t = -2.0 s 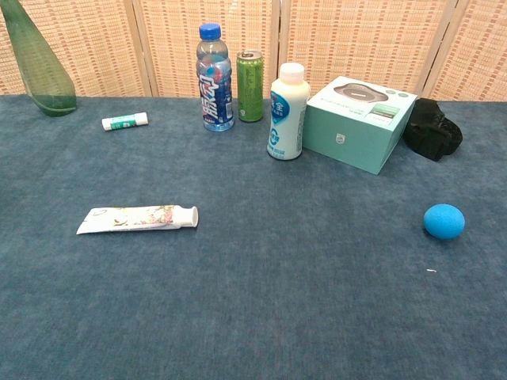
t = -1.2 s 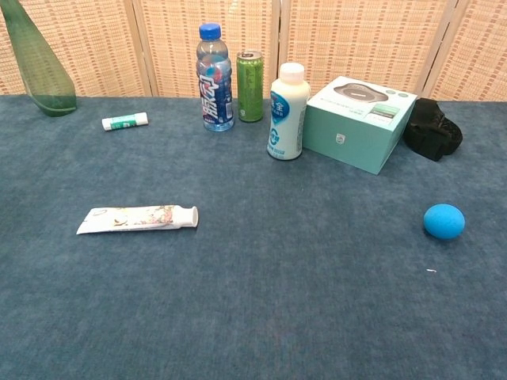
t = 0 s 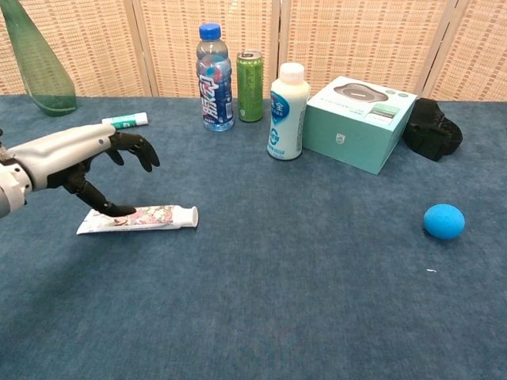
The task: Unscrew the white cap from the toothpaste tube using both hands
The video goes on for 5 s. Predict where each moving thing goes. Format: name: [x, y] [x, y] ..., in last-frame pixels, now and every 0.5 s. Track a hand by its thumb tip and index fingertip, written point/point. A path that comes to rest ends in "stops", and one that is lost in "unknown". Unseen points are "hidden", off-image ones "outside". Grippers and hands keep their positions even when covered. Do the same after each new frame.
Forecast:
white floral toothpaste tube: [139, 218] [139, 218] [139, 218] [135, 214] [135, 213] [134, 211] [130, 209] [132, 183] [145, 142] [162, 131] [178, 140]
left robot hand: [135, 211]/[150, 170] [149, 231]/[162, 189] [143, 231]/[156, 192] [126, 225]/[134, 192] [135, 225]/[144, 196] [134, 222]/[141, 200] [132, 218]/[136, 200] [132, 188]/[133, 173] [142, 146]/[140, 132] [159, 135]/[157, 119] [175, 143]/[174, 124]
right robot hand: outside outside outside outside outside outside outside outside outside [384, 90]/[340, 41] [290, 104]/[248, 63]

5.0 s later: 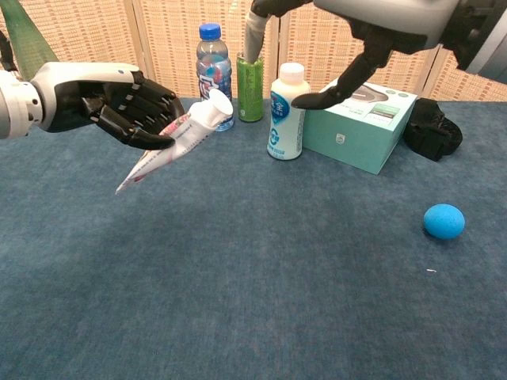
white floral toothpaste tube: [177, 139] [181, 142] [185, 141] [184, 144] [184, 143] [183, 140] [178, 134] [169, 127] [164, 124] [153, 142] [138, 169]
left robot hand: [174, 142]/[173, 123] [177, 143]/[177, 125] [183, 143]/[181, 124] [181, 145]/[181, 126] [181, 145]/[180, 126] [180, 142]/[178, 124] [178, 135]/[174, 117] [169, 125]/[167, 108] [163, 121]/[161, 104] [150, 141]/[150, 125] [140, 171]/[139, 155]
right robot hand: [292, 103]/[250, 62] [252, 121]/[208, 85] [239, 118]/[206, 85] [236, 122]/[206, 93] [231, 121]/[207, 96] [226, 114]/[210, 91] [224, 102]/[213, 76] [235, 101]/[227, 81] [247, 105]/[238, 85] [312, 54]/[295, 35] [402, 8]/[379, 0]

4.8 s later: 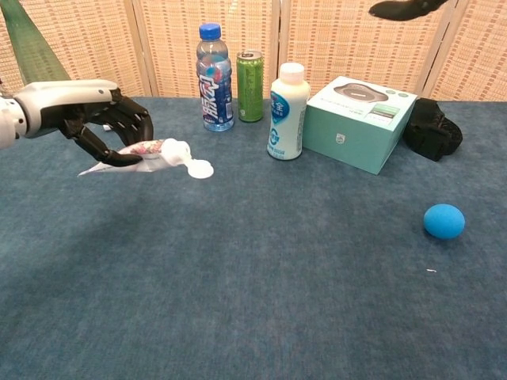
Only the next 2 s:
white floral toothpaste tube: [144, 158] [128, 185] [123, 221] stops
left robot hand: [142, 159]/[142, 143] [137, 188]/[135, 173] [115, 174]/[132, 164] outside outside
right robot hand: [370, 10]/[347, 0] [449, 5]/[428, 0] outside outside outside

